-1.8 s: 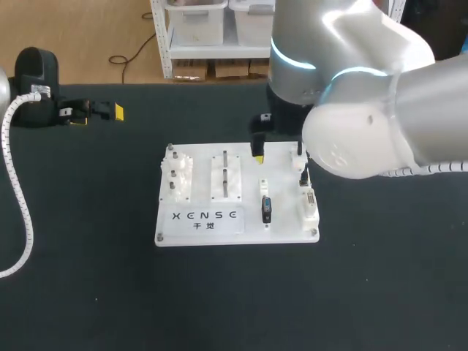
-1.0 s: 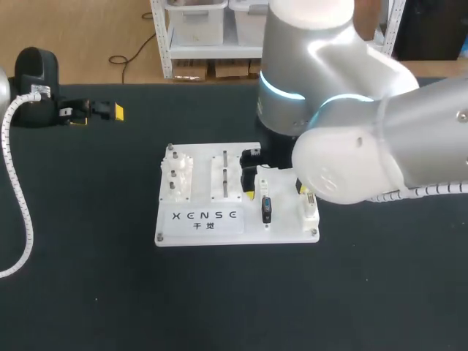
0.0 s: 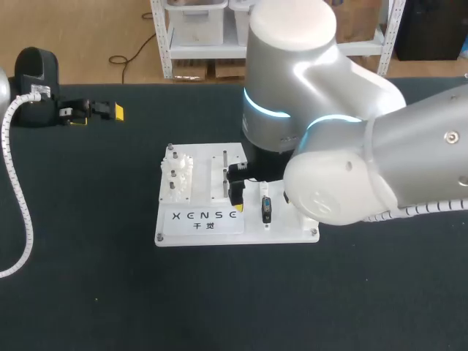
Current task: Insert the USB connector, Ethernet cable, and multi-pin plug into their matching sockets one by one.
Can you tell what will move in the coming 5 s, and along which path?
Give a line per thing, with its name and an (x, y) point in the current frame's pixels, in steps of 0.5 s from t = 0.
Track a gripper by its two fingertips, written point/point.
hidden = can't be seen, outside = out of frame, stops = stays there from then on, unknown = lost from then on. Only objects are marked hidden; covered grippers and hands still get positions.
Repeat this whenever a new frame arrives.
black USB connector: (266, 210) (266, 210) (266, 210) (266, 210) (266, 210) (266, 210) (268, 210) (267, 210) (266, 205) (267, 197) (282, 189)
robot's right gripper: (243, 209)/(287, 200) (243, 207)/(287, 198) (245, 214)/(290, 205) (245, 214)/(290, 207) (254, 216)/(284, 213) (263, 216)/(283, 214) (265, 213)/(279, 212) (265, 214)/(274, 213) (263, 210)/(272, 209) (263, 202)/(272, 201) (277, 192)/(286, 191)

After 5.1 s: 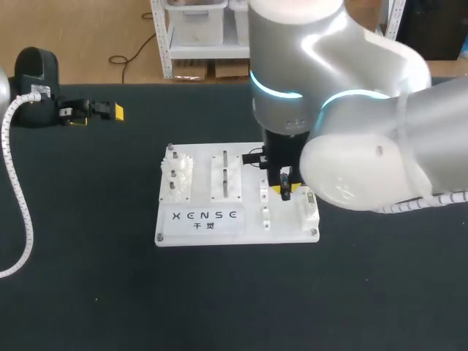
black USB connector: (285, 187) (308, 189) (312, 193) stops
robot's right gripper: (282, 190)/(290, 189) (304, 193)/(313, 192) (310, 197)/(319, 196) stops

